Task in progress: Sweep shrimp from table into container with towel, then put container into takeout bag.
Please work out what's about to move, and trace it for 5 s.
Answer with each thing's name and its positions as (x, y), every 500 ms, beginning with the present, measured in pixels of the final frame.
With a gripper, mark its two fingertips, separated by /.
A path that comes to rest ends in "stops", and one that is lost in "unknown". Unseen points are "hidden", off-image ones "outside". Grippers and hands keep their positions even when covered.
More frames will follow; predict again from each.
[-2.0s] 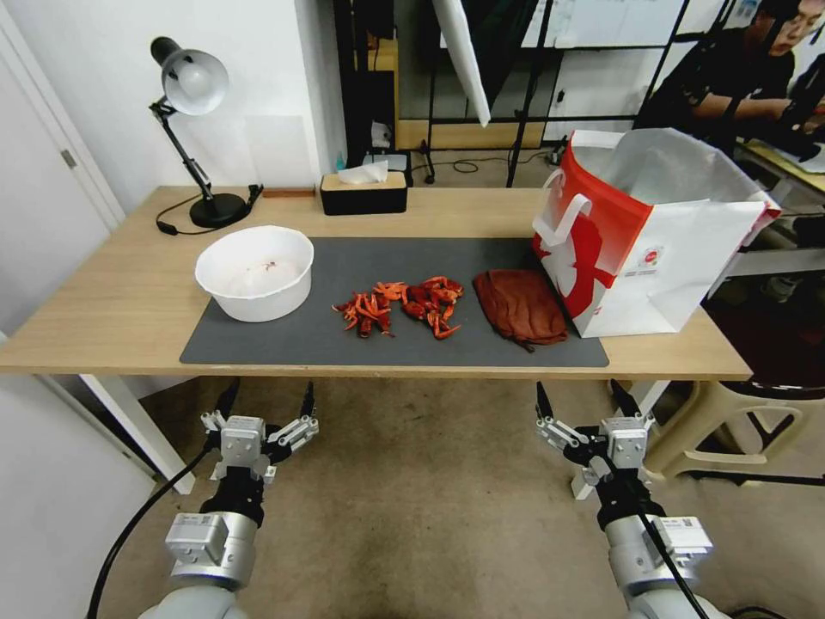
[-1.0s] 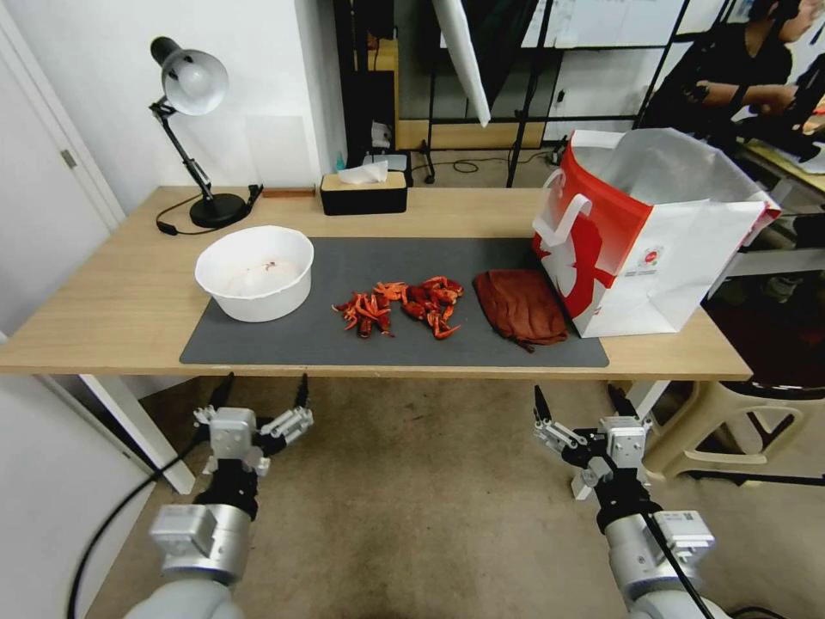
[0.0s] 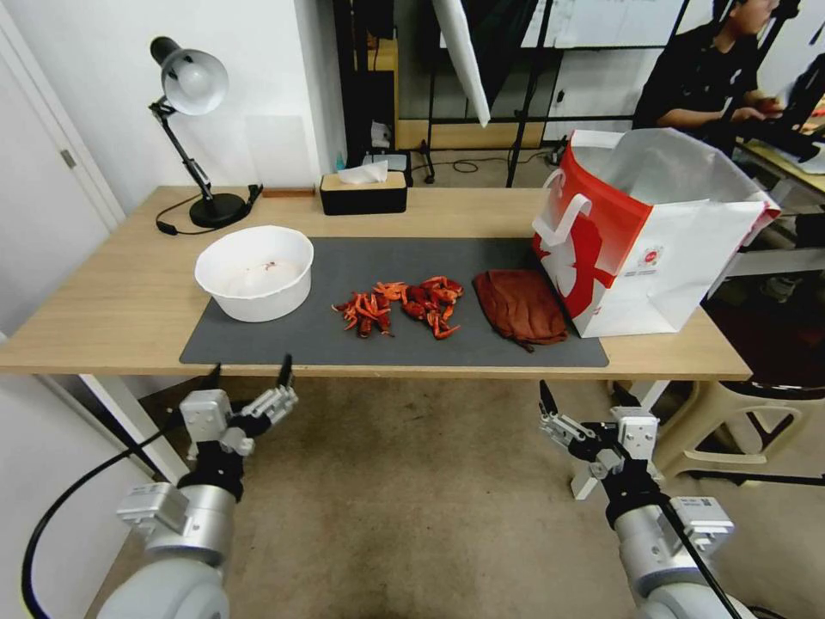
white plastic bowl: (255, 273) (255, 273) (255, 273) (255, 273) (255, 273) (255, 273) (257, 271) (260, 267) (258, 265) (267, 291) (300, 347)
robot's left gripper: (217, 365)/(284, 356) (193, 282)/(258, 289) (205, 235)/(257, 265) (223, 249)/(241, 302) (250, 255)/(243, 308) (253, 271)/(231, 319) (258, 288)/(238, 321) (253, 308)/(247, 316) (241, 310)/(241, 310) (236, 334)/(235, 334) (257, 389)/(257, 389)
robot's right gripper: (614, 384)/(544, 383) (608, 381)/(538, 381) (589, 382)/(523, 383) (569, 384)/(505, 387) (574, 392)/(510, 395) (579, 394)/(515, 397) (579, 397)/(515, 399) (578, 399)/(514, 401) stops

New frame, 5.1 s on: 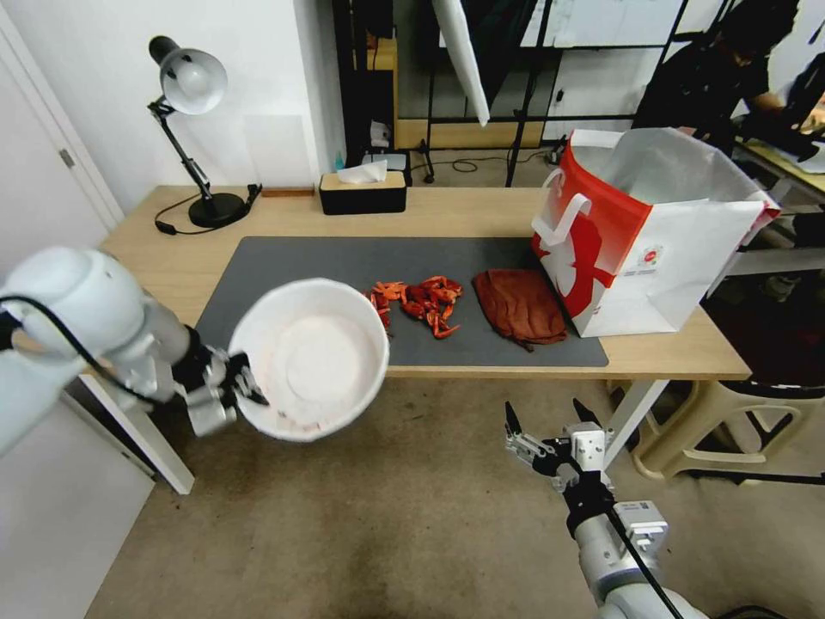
white plastic bowl: (308, 360) (327, 382) (347, 404) (366, 426) (384, 410) (405, 400) (398, 405) stops
robot's left gripper: (265, 405)/(265, 405) (273, 502)/(273, 502) (290, 495)/(290, 496) (320, 456)/(320, 456) (337, 441)/(337, 441) (359, 422)/(358, 422) (349, 429)/(349, 430) stops
robot's right gripper: (574, 401)/(509, 404) (576, 402)/(510, 405) (580, 400)/(513, 403) (585, 399)/(517, 401) (583, 370)/(517, 373) (595, 326)/(533, 329) (577, 309)/(520, 313) (566, 295)/(510, 293) (561, 301)/(508, 297) (551, 310)/(505, 307) (533, 311)/(517, 309)

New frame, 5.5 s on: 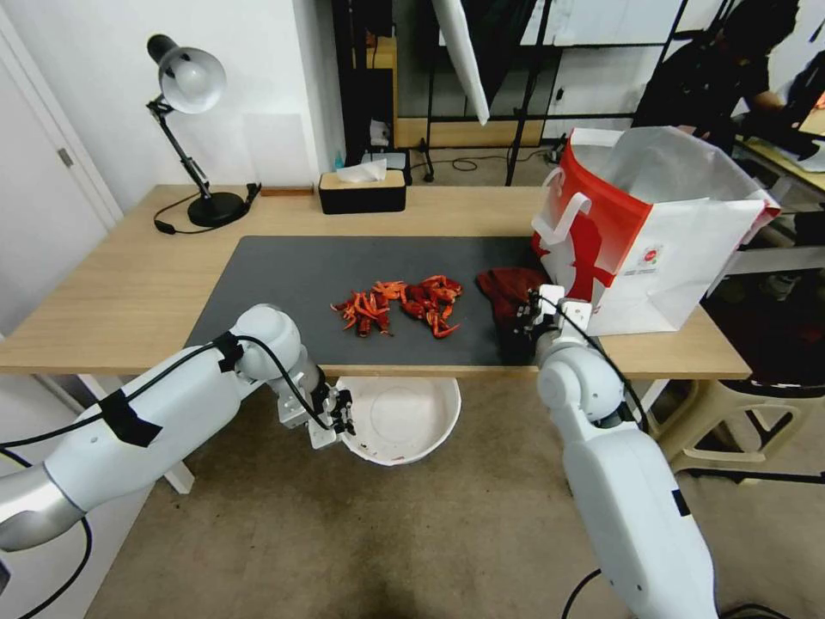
brown towel: (517, 302) (515, 258) (479, 252) (457, 280) (439, 294) (427, 306) (420, 318) (415, 326) (412, 332) (411, 341) (407, 352)
pile of red shrimp: (433, 304) (433, 304) (433, 304) (430, 306) (420, 316) (408, 330) (397, 342) (391, 349) (389, 360) (389, 389) (389, 423)
robot's right gripper: (528, 303)/(525, 303) (528, 255)/(525, 255) (491, 253)/(489, 254) (468, 283)/(466, 283) (448, 301)/(445, 302) (436, 320)/(433, 321) (428, 334)/(426, 335) (427, 341)/(425, 342) (424, 347)/(422, 348) (424, 358)/(422, 359) (419, 372)/(417, 373)

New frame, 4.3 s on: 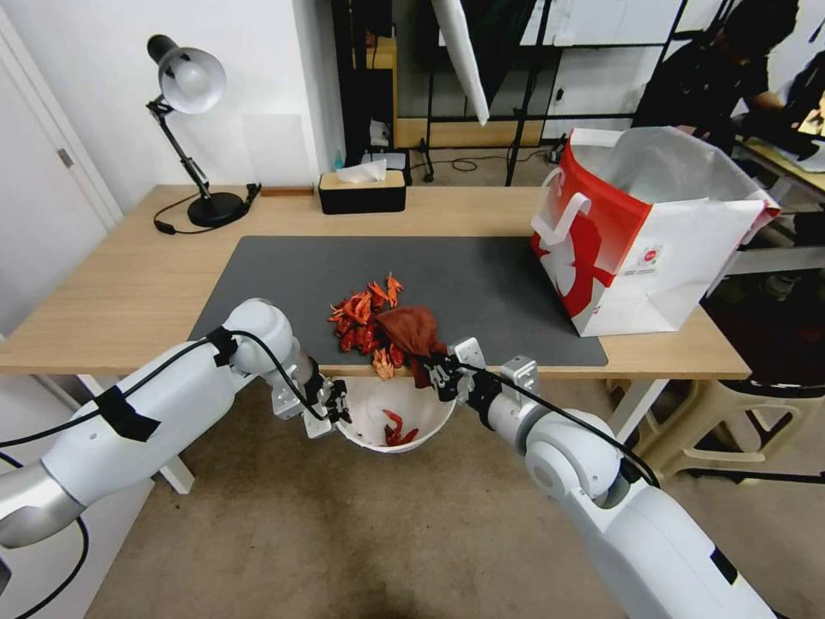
white plastic bowl: (393, 396) (391, 396) (388, 396) (387, 397) (380, 397) (376, 399) (372, 399) (368, 398) (362, 396) (348, 396) (327, 399)
brown towel: (412, 337) (409, 347) (404, 359) (391, 369) (389, 351) (423, 285) (440, 252) (427, 267) (394, 276) (367, 284) (351, 297)
pile of red shrimp: (358, 316) (358, 317) (358, 317) (358, 317) (358, 317) (358, 317) (358, 317) (358, 318) (357, 320) (349, 324) (340, 334)
pile of red shrimp: (389, 369) (389, 420) (388, 427) (388, 428) (384, 427) (379, 428) (374, 429) (367, 428) (361, 426) (347, 427) (331, 429)
robot's left gripper: (348, 419)/(348, 420) (346, 420)/(346, 420) (346, 420)/(346, 420) (344, 421)/(344, 422) (341, 423)/(341, 423) (334, 424)/(334, 424) (334, 426)/(334, 426) (325, 423)/(324, 423) (318, 420)/(318, 420) (306, 423)/(305, 423) (288, 429)/(288, 430)
robot's right gripper: (425, 353)/(423, 354) (421, 366)/(418, 368) (416, 380)/(414, 381) (404, 391)/(402, 392) (413, 364)/(410, 365) (441, 272)/(438, 273) (463, 244)/(461, 245) (431, 271)/(429, 272) (399, 287)/(397, 288) (378, 295)/(376, 296) (364, 306)/(362, 307)

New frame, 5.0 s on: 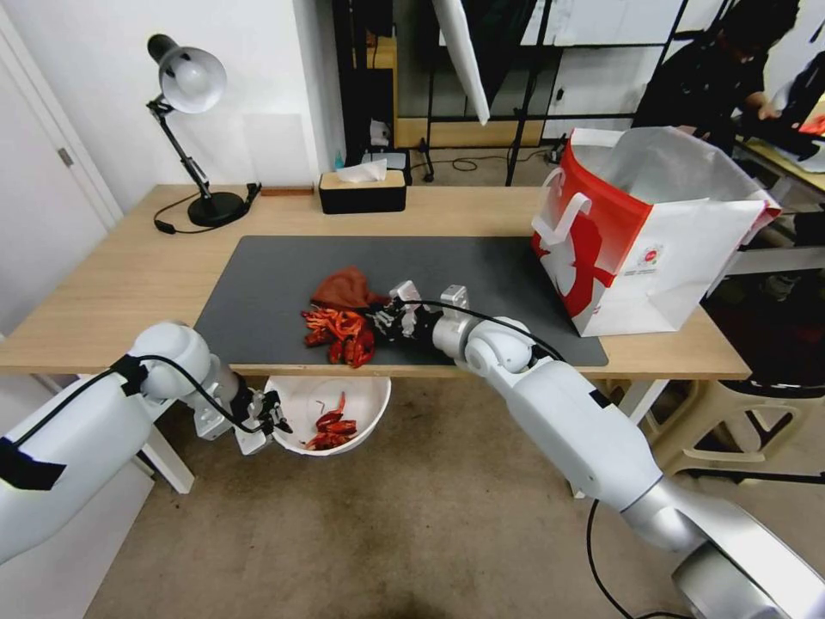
brown towel: (351, 297) (344, 303) (338, 310) (334, 316) (332, 324) (331, 334) (330, 344) (329, 354) (325, 363) (321, 373) (322, 383)
pile of red shrimp: (340, 334) (338, 340) (335, 347) (333, 361) (333, 379) (333, 396) (334, 412) (331, 415) (327, 415) stops
robot's right gripper: (364, 306)/(362, 307) (354, 314)/(353, 315) (352, 316)/(350, 318) (349, 323)/(347, 324) (350, 333)/(348, 335) (351, 343)/(349, 345) (349, 355)/(348, 357) (346, 368)/(344, 370) (346, 376)/(344, 378) (344, 387)/(342, 389) (346, 397)/(344, 399)

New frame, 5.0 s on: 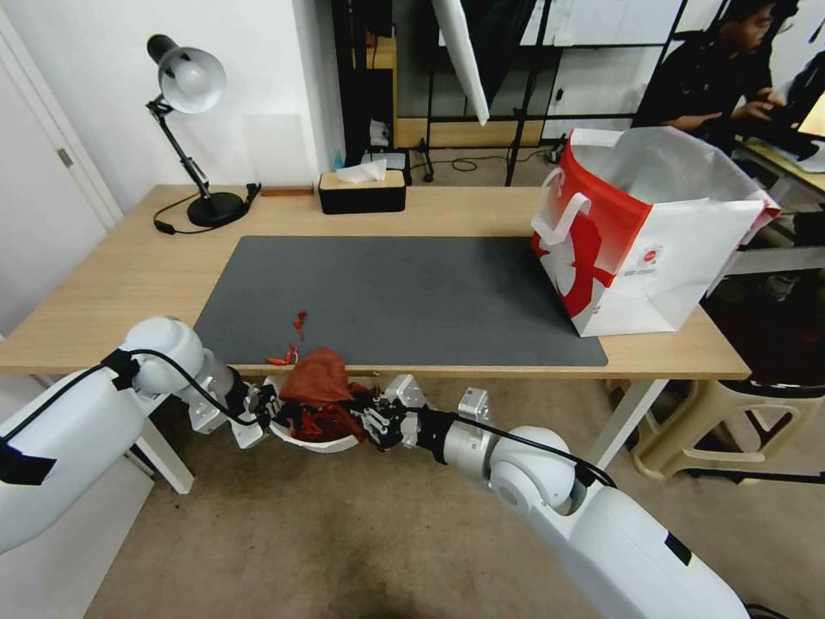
white plastic bowl: (325, 396) (324, 397) (314, 397) (305, 397) (303, 397) (303, 397) (302, 397) (302, 398) (301, 401) (304, 405) (310, 407)
brown towel: (322, 383) (329, 370) (341, 318) (346, 279) (318, 292) (297, 326) (296, 345) (298, 336) (374, 290) (442, 287) (452, 303)
pile of red shrimp: (324, 415) (324, 415) (317, 412) (311, 410) (308, 409) (307, 409) (304, 411) (305, 411) (306, 414) (312, 417) (317, 418)
pile of red shrimp: (324, 428) (322, 429) (314, 429) (307, 428) (304, 427) (304, 427) (303, 427) (303, 428) (303, 432) (307, 436) (312, 438)
robot's left gripper: (285, 423)/(285, 423) (284, 425)/(283, 425) (276, 429)/(275, 429) (267, 431)/(267, 432) (263, 430)/(263, 430) (263, 429)/(263, 429) (262, 428)/(262, 428) (262, 430)/(262, 430) (263, 435)/(263, 435) (268, 439)/(268, 439) (274, 442)/(274, 443)
robot's right gripper: (346, 397)/(344, 399) (350, 381)/(348, 383) (366, 283)/(364, 284) (354, 277)/(352, 278) (324, 307)/(322, 308) (314, 341)/(313, 342) (313, 366)/(311, 368) (305, 374)/(303, 376) (352, 291)/(349, 292) (458, 279)/(453, 280) (486, 279)/(452, 284)

